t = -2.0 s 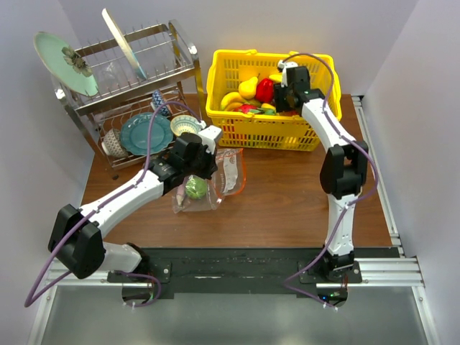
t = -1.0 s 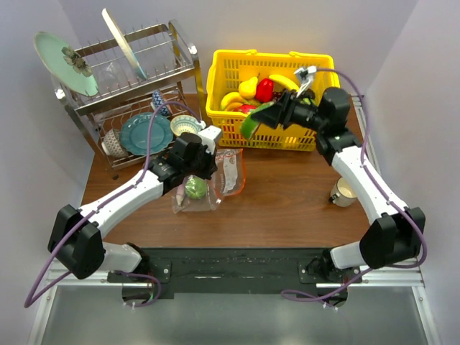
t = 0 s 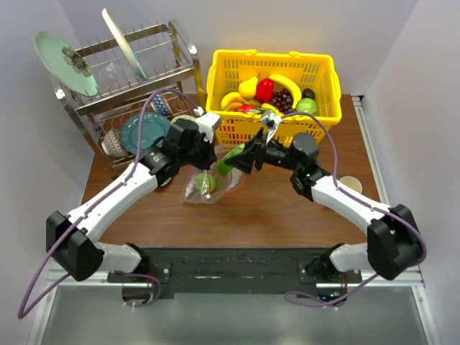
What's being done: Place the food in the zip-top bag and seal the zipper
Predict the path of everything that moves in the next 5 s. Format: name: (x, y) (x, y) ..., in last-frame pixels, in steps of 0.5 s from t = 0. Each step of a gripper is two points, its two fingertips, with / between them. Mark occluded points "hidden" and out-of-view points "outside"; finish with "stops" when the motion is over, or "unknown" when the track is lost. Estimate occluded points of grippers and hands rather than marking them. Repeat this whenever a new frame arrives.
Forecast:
watermelon slice: (229, 161) (218, 178) (218, 181) stops
small dark red plum: hidden hidden hidden hidden hidden hidden hidden (293, 108) (263, 119) (244, 146) (226, 168)
round green fruit: (205, 183) (198, 182) (190, 180) stops
purple and white eggplant: (191, 185) (186, 183) (176, 184) stops
robot's right gripper: (225, 160)/(229, 152) (220, 160)/(233, 147) (244, 101)/(271, 95) (276, 97)/(303, 93) (288, 113)/(312, 107) (297, 132)/(320, 129) (297, 134)/(314, 132) (288, 96)/(305, 96) (262, 110)/(272, 112) (233, 164)/(242, 163) (225, 169)/(234, 169)

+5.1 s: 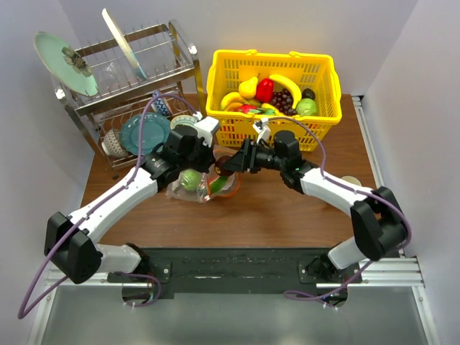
watermelon slice: (217, 183) (220, 173) (216, 179) (215, 180) stops
small dark red plum: (224, 165) (216, 164) (207, 168) (206, 170) hidden hidden hidden hidden hidden hidden hidden
dark red apple: hidden hidden hidden hidden hidden hidden hidden hidden (280, 77) (251, 124) (232, 152)
round green fruit: (190, 180) (198, 190) (193, 192) stops
purple and white eggplant: (176, 184) (189, 175) stops
robot's left gripper: (215, 160)/(215, 160) (212, 152)/(212, 152) (207, 150)/(207, 150) (207, 154)/(207, 154) stops
robot's right gripper: (222, 166)/(231, 166) (208, 160)/(222, 159) (221, 152)/(238, 146) (244, 119)/(270, 114) (273, 87)/(300, 88) (265, 114)/(287, 116) (261, 132)/(281, 135) (266, 122)/(283, 126) (276, 68)/(294, 72) (243, 133)/(253, 133) (221, 171)/(231, 169)

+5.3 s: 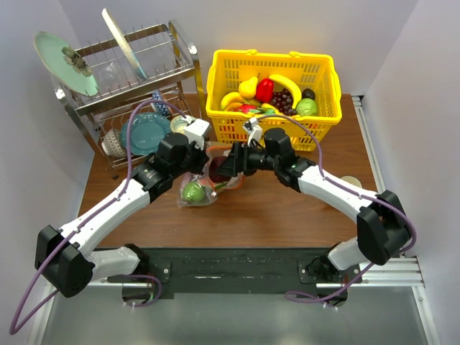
pale green cabbage: (307, 108) (307, 108) (307, 108) (307, 108) (307, 108) hidden hidden (295, 70) (265, 109) (236, 160) (220, 176)
yellow banana: (288, 86) (288, 86) hidden (288, 86) (288, 86) (288, 86) (278, 93) (267, 100) (263, 103) stops
robot's right gripper: (216, 171)/(228, 169) (217, 160)/(235, 157) (240, 101)/(267, 98) (273, 95)/(299, 96) (289, 103)/(314, 101) (293, 108)/(316, 106) (303, 106)/(305, 106) (308, 63)/(311, 63) (270, 106)/(272, 106) (240, 167)/(242, 166) (224, 171)/(226, 171)

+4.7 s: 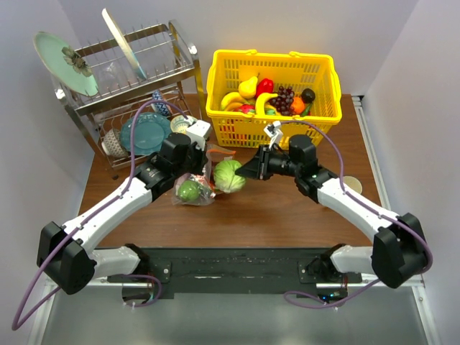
clear zip-top bag with orange zipper: (208, 175) (205, 175) (199, 175) (208, 175) (211, 172) (227, 165) (222, 160) (197, 172) (201, 175) stops
watermelon slice: (211, 184) (208, 183) hidden (215, 188) (221, 183) (245, 166) (251, 162) hidden hidden hidden hidden
dark red apple: (218, 172) hidden hidden (219, 179) (218, 170) (229, 151) (226, 148) (201, 163) (206, 170) stops
pale green cabbage: (229, 176) (216, 176) (197, 179) (200, 183) (203, 181) (224, 175) (217, 174) (185, 183) (191, 185) stops
round green fruit: (189, 190) (184, 188) (182, 179) (193, 179) (204, 179) (239, 175) (230, 180) (176, 181) hidden hidden hidden
purple and white eggplant: (186, 178) hidden hidden hidden (206, 165) hidden hidden hidden hidden hidden hidden
robot's left gripper: (207, 159)/(207, 159) (207, 157)/(207, 157) (211, 156)/(211, 156) (205, 154)/(205, 154) (203, 154)/(203, 154) (201, 151)/(201, 151) (194, 140)/(194, 140) (198, 161)/(198, 161) (204, 167)/(204, 167) stops
robot's right gripper: (236, 172)/(238, 171) (221, 173)/(223, 172) (198, 172)/(205, 171) (209, 163)/(221, 159) (222, 180)/(234, 176) (234, 172)/(234, 172) (232, 146)/(233, 145) (220, 154)/(238, 147) (282, 88)/(301, 90) (279, 100)/(301, 101) (278, 118)/(291, 117)

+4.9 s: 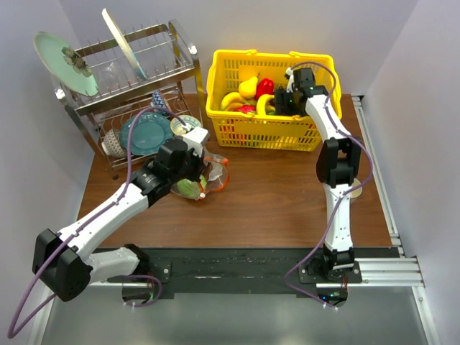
clear zip-top bag with orange zipper: (201, 175) (201, 175) (201, 175) (201, 175) (201, 175) (232, 175) (227, 175) (234, 172) (233, 165) (227, 161) (234, 167)
dark red apple: (206, 170) (206, 170) (206, 170) (206, 170) (206, 170) (240, 169) (238, 173) hidden hidden hidden hidden
pale green cabbage: (191, 185) (191, 185) (191, 185) (191, 185) (191, 185) (229, 189) (222, 185) (228, 184) (224, 172) (217, 164) (228, 176)
bunch of purple grapes: (283, 101) (285, 94) (286, 87) (282, 87) (260, 121) (260, 148) (257, 154) (250, 159) (239, 163) (239, 167) (249, 168)
round green fruit: hidden hidden hidden hidden hidden (218, 191) (212, 179) (218, 177) (216, 165) (209, 156) (214, 168)
robot's left gripper: (205, 166)/(205, 166) (205, 166)/(205, 166) (205, 166)/(205, 166) (204, 166)/(204, 166) (204, 165)/(204, 165) (220, 149)/(220, 149) (232, 157)/(232, 157) (234, 152)/(234, 152) (237, 142)/(237, 142) (240, 143)/(240, 143) (241, 149)/(241, 149)
robot's right gripper: (276, 117)/(293, 116) (288, 101)/(290, 101) (296, 76)/(298, 76) (279, 81)/(281, 81) (259, 117)/(260, 116) (257, 147)/(258, 146) (253, 159)/(254, 158) (248, 156)/(249, 155) (235, 171)/(236, 171) (228, 161)/(229, 160) (224, 162)/(236, 158)

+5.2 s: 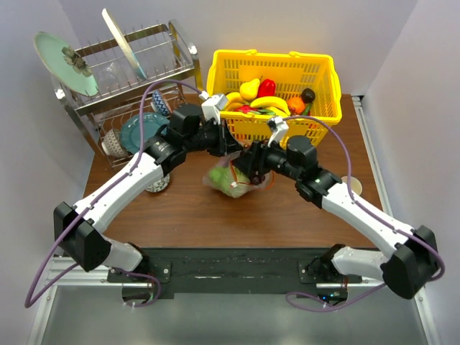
clear zip-top bag with orange zipper: (239, 171) (237, 170) (237, 169) (236, 171) (239, 170) (242, 166) (262, 174) (246, 169) (240, 168) stops
watermelon slice: hidden hidden hidden hidden hidden hidden (286, 178) (262, 181) (249, 181) stops
pale green cabbage: (234, 182) (232, 182) (230, 180) (231, 183) (232, 182) (234, 176) (259, 187) (238, 182) (227, 177) (228, 175) (229, 172)
bunch of purple grapes: (253, 167) (251, 166) (250, 169) (251, 170) (250, 166) (244, 161) (248, 163) (242, 161) (239, 159) (240, 156) (241, 155)
round green fruit: (218, 175) (214, 175) (217, 171) (215, 178) (218, 183) (230, 181) (277, 199) (245, 197) (229, 192) stops
robot's left gripper: (243, 147)/(243, 147) (244, 148)/(244, 148) (244, 148)/(244, 148) (243, 148)/(243, 148) (242, 150)/(242, 150) (235, 147)/(235, 147) (233, 138)/(233, 138) (232, 150)/(232, 150) (228, 149)/(244, 155) (210, 147)/(229, 162) (211, 167)/(222, 186)
robot's right gripper: (232, 162)/(245, 157) (248, 168)/(261, 164) (260, 183)/(266, 182) (265, 186)/(268, 185) (264, 158)/(264, 158) (262, 166)/(262, 166) (260, 162)/(260, 162) (255, 160)/(255, 160) (248, 160)/(248, 160) (251, 159)/(251, 159) (255, 156)/(255, 156)

